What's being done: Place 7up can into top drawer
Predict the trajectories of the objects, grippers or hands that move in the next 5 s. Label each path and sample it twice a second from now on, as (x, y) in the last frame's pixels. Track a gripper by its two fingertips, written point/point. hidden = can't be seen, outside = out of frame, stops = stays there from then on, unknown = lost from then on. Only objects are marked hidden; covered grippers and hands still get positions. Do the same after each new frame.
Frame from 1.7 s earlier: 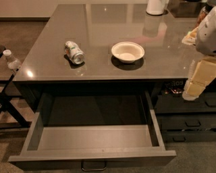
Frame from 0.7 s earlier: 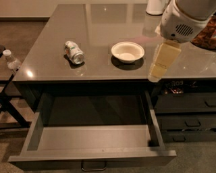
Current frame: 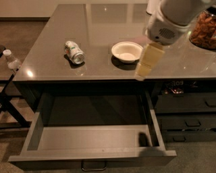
robot gripper: (139, 79)/(145, 32) (124, 71)/(133, 30) (109, 67)/(119, 29) (94, 64)/(104, 29) (89, 62)/(99, 27) (80, 62)/(92, 29) (75, 59)/(88, 28) (72, 57)/(85, 28) (67, 57)/(82, 33) (67, 57)/(84, 35) (67, 57)/(86, 37)

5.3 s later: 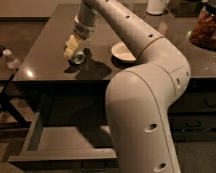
silver 7up can: (74, 53) (74, 51) (74, 48) (73, 47) (73, 47) (74, 48) (77, 53) (77, 56) (77, 59) (77, 61) (79, 65)
robot gripper: (67, 57)/(87, 39) (69, 59)/(87, 43) (73, 59)/(83, 46) (76, 58)/(81, 48) (75, 58)/(81, 48) (77, 59)/(82, 49) (80, 65)/(86, 55) (80, 69)/(86, 58) (79, 72)/(86, 61) (79, 75)/(86, 63) (80, 81)/(87, 67)

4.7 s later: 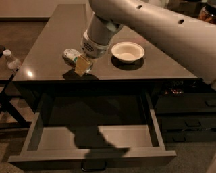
silver 7up can: (78, 61) (79, 67) (81, 77) (83, 90) (87, 108) (88, 114) (89, 120) (89, 125) (89, 124) (88, 125) (88, 126)
robot gripper: (79, 75)/(86, 63) (80, 83)/(88, 70) (81, 94)/(89, 80) (82, 108)/(91, 93) (85, 125)/(94, 111) (85, 131)/(95, 118) (85, 137)/(95, 124) (85, 140)/(96, 128) (85, 139)/(95, 127) (85, 139)/(94, 128) (84, 141)/(94, 129)

